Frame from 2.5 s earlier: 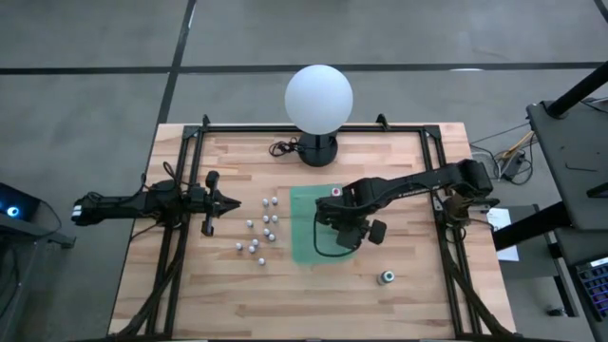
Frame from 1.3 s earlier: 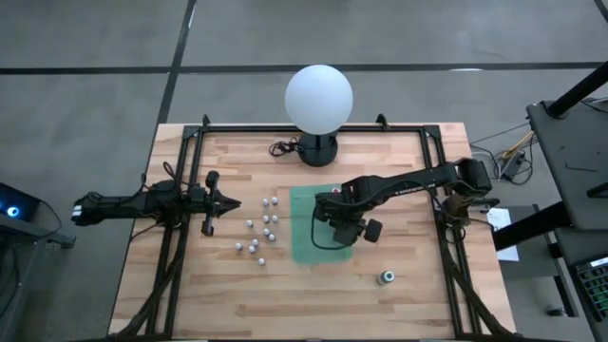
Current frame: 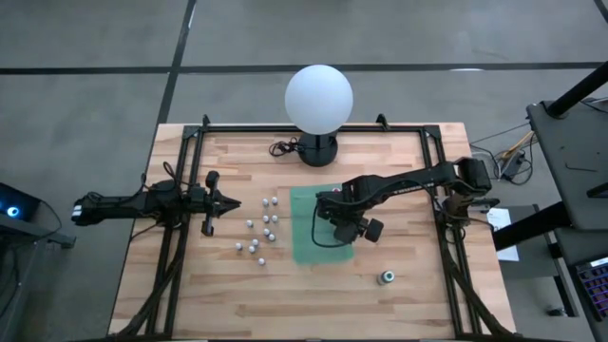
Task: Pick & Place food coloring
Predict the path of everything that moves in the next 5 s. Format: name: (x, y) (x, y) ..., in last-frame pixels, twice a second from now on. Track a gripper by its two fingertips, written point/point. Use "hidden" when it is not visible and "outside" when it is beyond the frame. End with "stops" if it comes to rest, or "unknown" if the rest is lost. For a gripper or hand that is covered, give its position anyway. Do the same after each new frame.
robot's right gripper: (349, 235)/(339, 230) (345, 234)/(336, 229) (344, 233)/(336, 227) (357, 246)/(349, 238) (359, 251)/(352, 243) (362, 259)/(360, 257) (376, 266)/(376, 266) (402, 277)/(402, 277) (405, 282)/(405, 282) (402, 272)/(402, 272) (399, 273)/(399, 273)

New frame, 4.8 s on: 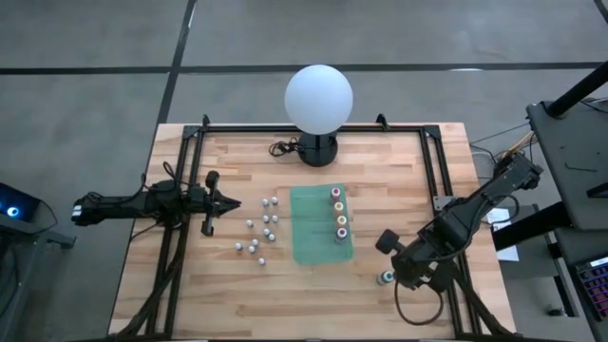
green food coloring bottle: (386, 277) (386, 277) (386, 277) (386, 277) (386, 277) (386, 277) (386, 277) (386, 277) (383, 274) (370, 265) (349, 252)
robot's right gripper: (400, 273)/(400, 273) (398, 274)/(398, 274) (399, 277)/(390, 269) (398, 282)/(383, 270) (396, 282)/(382, 271) (394, 282)/(382, 272) (393, 282)/(384, 274) (392, 281)/(386, 277) (391, 278)/(385, 273) (376, 271)/(370, 265) (355, 252)/(350, 246)

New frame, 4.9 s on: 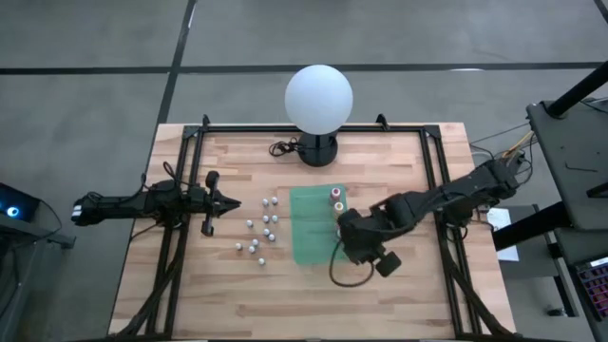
robot's right gripper: (359, 256)/(354, 250) (349, 249)/(343, 244) (347, 245)/(340, 241) (351, 246)/(344, 243) stops

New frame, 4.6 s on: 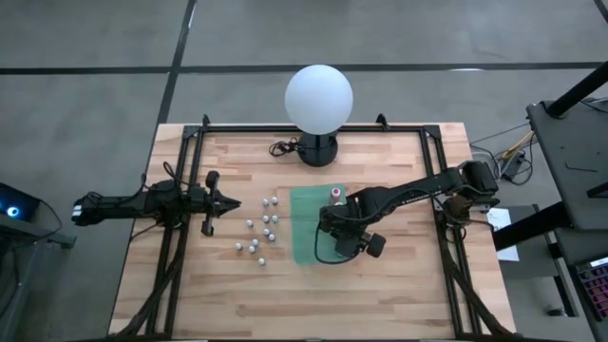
robot's right gripper: (349, 250)/(339, 245) (350, 249)/(340, 243) (353, 244)/(344, 236) (351, 228)/(350, 227) (345, 201)/(345, 201) (346, 179)/(346, 179) (358, 188)/(358, 188) (370, 195)/(370, 195) (376, 203)/(376, 203) (381, 202)/(381, 202) (384, 202)/(384, 202)

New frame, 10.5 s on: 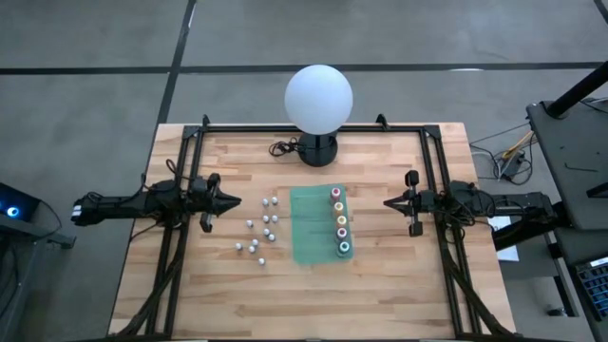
robot's left gripper: (241, 201)/(241, 201) (240, 199)/(240, 199) (242, 194)/(242, 194) (252, 182)/(252, 182) (268, 175)/(268, 175) (272, 157)/(273, 163) (272, 149)/(274, 162) (275, 147)/(277, 160) (260, 158)/(261, 171) (256, 156)/(257, 168) (253, 170)/(254, 182)

